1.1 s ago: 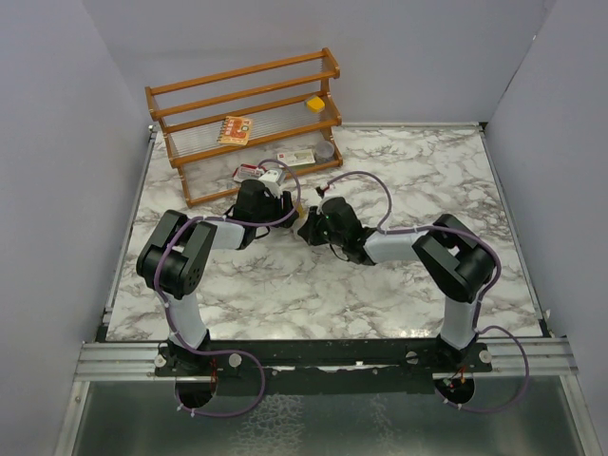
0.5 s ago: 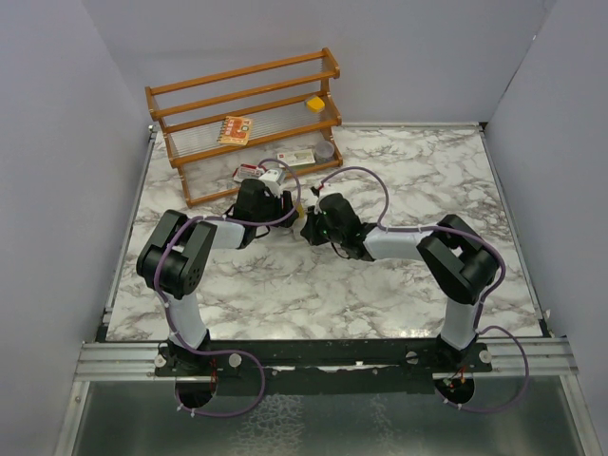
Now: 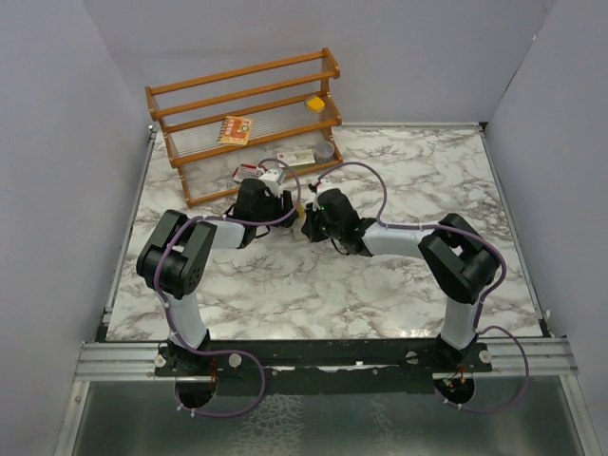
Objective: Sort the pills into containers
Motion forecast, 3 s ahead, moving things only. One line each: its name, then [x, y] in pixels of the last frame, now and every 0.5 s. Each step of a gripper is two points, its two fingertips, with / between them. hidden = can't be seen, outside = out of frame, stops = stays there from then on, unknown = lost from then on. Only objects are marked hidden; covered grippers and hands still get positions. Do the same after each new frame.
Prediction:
robot's left gripper: [284, 210]/[297, 213] [284, 210]/[297, 213] [284, 210]/[297, 213] [284, 210]/[297, 213] [282, 210]/[298, 213] [276, 200]/[298, 205] [257, 199]/[284, 204]
robot's right gripper: [302, 230]/[303, 229] [298, 234]/[299, 233] [295, 229]/[297, 229] [292, 232]/[293, 232] [295, 218]/[296, 218] [326, 206]/[352, 200] [379, 200]/[412, 204]

